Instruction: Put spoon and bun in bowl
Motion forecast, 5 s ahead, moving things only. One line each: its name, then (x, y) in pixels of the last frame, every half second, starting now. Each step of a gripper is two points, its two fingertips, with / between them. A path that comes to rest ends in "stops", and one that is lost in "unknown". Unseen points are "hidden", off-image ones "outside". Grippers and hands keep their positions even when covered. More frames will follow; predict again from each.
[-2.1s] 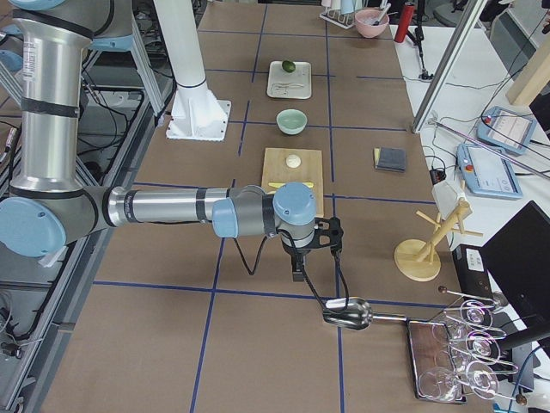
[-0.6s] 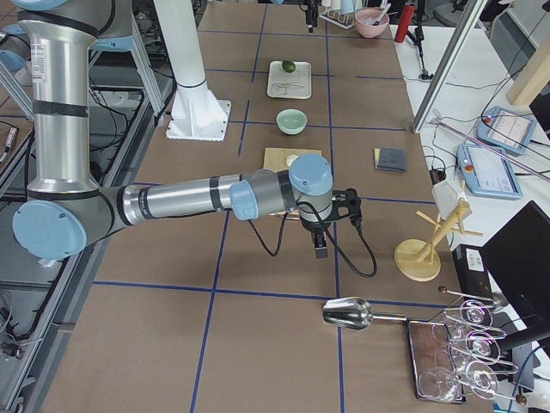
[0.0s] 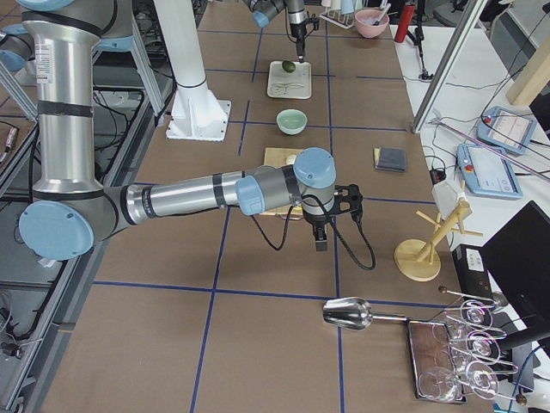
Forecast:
white spoon: (288, 85) (288, 85) (288, 85) (288, 85) (288, 84) (288, 82) (294, 87) (299, 94) (300, 103) (301, 112) hidden
left gripper (far arm): (302, 64)/(302, 61) (297, 81)/(297, 77) (295, 88)/(295, 85) (294, 88)/(294, 85) (294, 87)/(294, 84) (296, 84)/(296, 82) (303, 89)/(303, 86) (307, 93)/(307, 90) (309, 96)/(309, 93) (310, 100)/(310, 96) (313, 94)/(313, 90)
right gripper (near arm): (321, 251)/(321, 246) (323, 244)/(323, 239) (324, 239)/(324, 234) (323, 236)/(323, 232) (324, 230)/(324, 226) (326, 214)/(326, 210) (319, 190)/(319, 186) (311, 175)/(311, 170) (303, 170)/(303, 165) (296, 166)/(296, 160) (294, 162)/(294, 156)

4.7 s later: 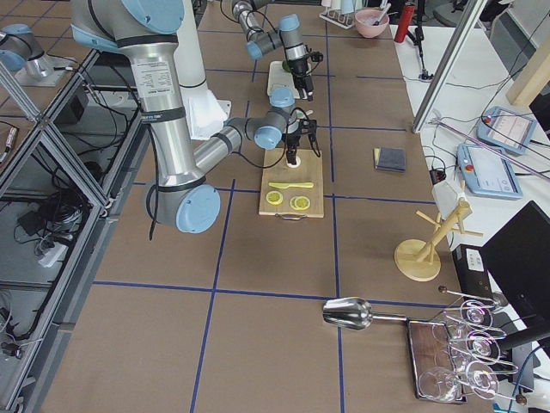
round white bun: (293, 161) (296, 157) (298, 152) (300, 142) (299, 122) (297, 116) (293, 118) (289, 122) stops
left gripper (far arm): (310, 102)/(310, 97) (315, 88)/(315, 85) (320, 75)/(320, 72) (323, 62)/(323, 58) (324, 48)/(324, 44) (325, 37)/(325, 33) (324, 29)/(324, 25) (322, 23)/(322, 20) outside outside outside
right gripper (near arm): (292, 164)/(292, 158) (295, 160)/(295, 154) (297, 155)/(297, 149) (298, 144)/(298, 138) (299, 125)/(299, 120) (297, 119)/(297, 113) (297, 118)/(296, 112) (299, 121)/(298, 115) (314, 148)/(313, 142) (329, 176)/(328, 169) (338, 213)/(337, 206)

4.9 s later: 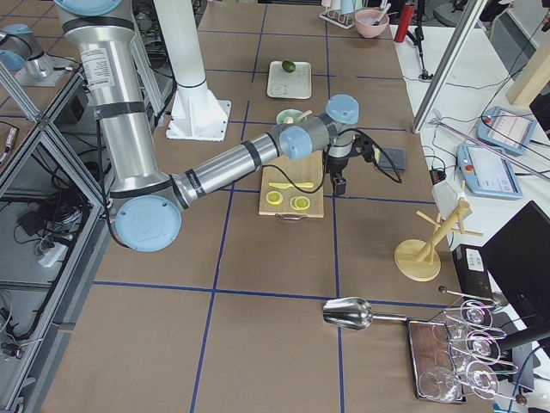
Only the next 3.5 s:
right gripper (near arm): (339, 195)/(339, 188) (335, 257)/(334, 249) (330, 319)/(329, 310) (328, 316)/(328, 307) (327, 313)/(327, 304) stops

